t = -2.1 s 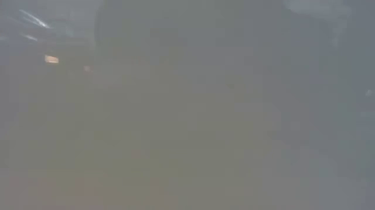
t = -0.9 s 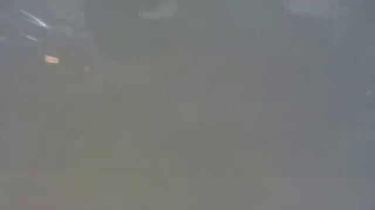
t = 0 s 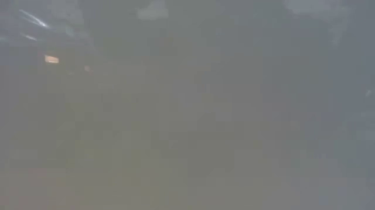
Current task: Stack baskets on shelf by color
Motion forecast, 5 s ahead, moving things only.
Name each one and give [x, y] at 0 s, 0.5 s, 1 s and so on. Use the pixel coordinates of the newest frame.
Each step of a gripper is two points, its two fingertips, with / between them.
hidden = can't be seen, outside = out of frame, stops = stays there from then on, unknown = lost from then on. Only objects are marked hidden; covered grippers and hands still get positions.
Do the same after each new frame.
white plastic basket: [187, 105] [187, 105] [187, 105] [187, 105] [187, 105] [129, 103] [137, 65] [185, 17] [199, 17] [206, 62] [208, 74]
left gripper: outside outside outside outside outside outside outside outside outside [206, 50]/[204, 48] [209, 61]/[207, 60]
right gripper: outside outside outside outside outside [267, 2]/[268, 4] [267, 2]/[268, 4] [267, 2]/[268, 4] [266, 3]/[267, 5] [263, 5]/[265, 8] [260, 8]/[261, 15]

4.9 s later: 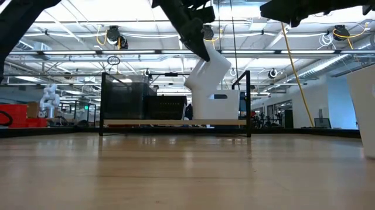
white plastic basket: [208, 73] [207, 78] [213, 99] stops
white plastic basket: [374, 110] [374, 110] [374, 110] [374, 110] [374, 110] [371, 99] [336, 54] [296, 41] [282, 65] [277, 51] [253, 35]
left gripper: [209, 61]/[207, 60] [210, 61]/[208, 59] [206, 63]/[204, 62] [258, 50]/[252, 49] [327, 53]/[314, 62] [327, 80]/[320, 84] [285, 51]/[283, 49] [266, 26]/[265, 25] [268, 52]/[266, 51] [265, 47]/[263, 46] [247, 41]/[245, 40]
right gripper: [260, 8]/[261, 15] [258, 8]/[260, 16] [258, 9]/[260, 16] [260, 7]/[261, 15] [261, 7]/[262, 15] [263, 7]/[264, 15] [267, 8]/[275, 18] [265, 2]/[275, 6] [263, 6]/[271, 12] [273, 13]/[278, 18] [265, 8]/[271, 11]

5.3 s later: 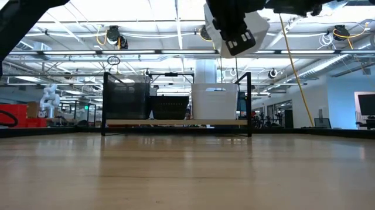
white plastic basket: [236, 28] [249, 25] [262, 38] [286, 41] [310, 43] [318, 47] [309, 50] [281, 46] [240, 39] [218, 60] [213, 69]
left gripper: [234, 38]/[232, 37] [244, 32]/[242, 31] [248, 32]/[247, 30] [248, 18]/[248, 18] [247, 5]/[249, 5] [242, 21]/[249, 22] [239, 41]/[246, 40] [233, 40]/[236, 38] [222, 31]/[223, 30] [208, 53]/[207, 52] [204, 61]/[203, 60]
right gripper: [258, 3]/[264, 6] [269, 21]/[271, 19] [284, 32]/[285, 30] outside outside [322, 3]/[327, 9] [303, 1]/[310, 9] outside outside outside outside

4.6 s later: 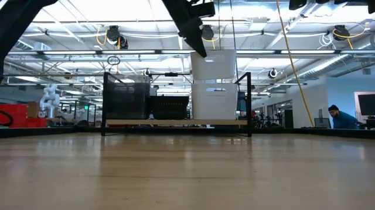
white plastic basket: [214, 65] [213, 71] [214, 77] [215, 87] [215, 92] [215, 93] stops
left gripper: [205, 57]/[204, 56] [203, 62]/[202, 61] [205, 67]/[204, 65] [205, 69]/[203, 68] [215, 41]/[212, 39] [216, 70]/[213, 68] [218, 78]/[214, 77] [197, 44]/[193, 45] [165, 34]/[162, 36] [137, 48]/[135, 49] [116, 60]/[114, 61]
right gripper: outside outside outside outside [272, 3]/[273, 5] [271, 3]/[273, 5] [269, 1]/[270, 3] outside outside outside [288, 43]/[289, 45]

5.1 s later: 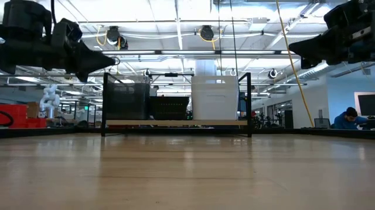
left gripper: [116, 61]/[114, 62] [108, 49]/[107, 50] [99, 59]/[97, 61] stops

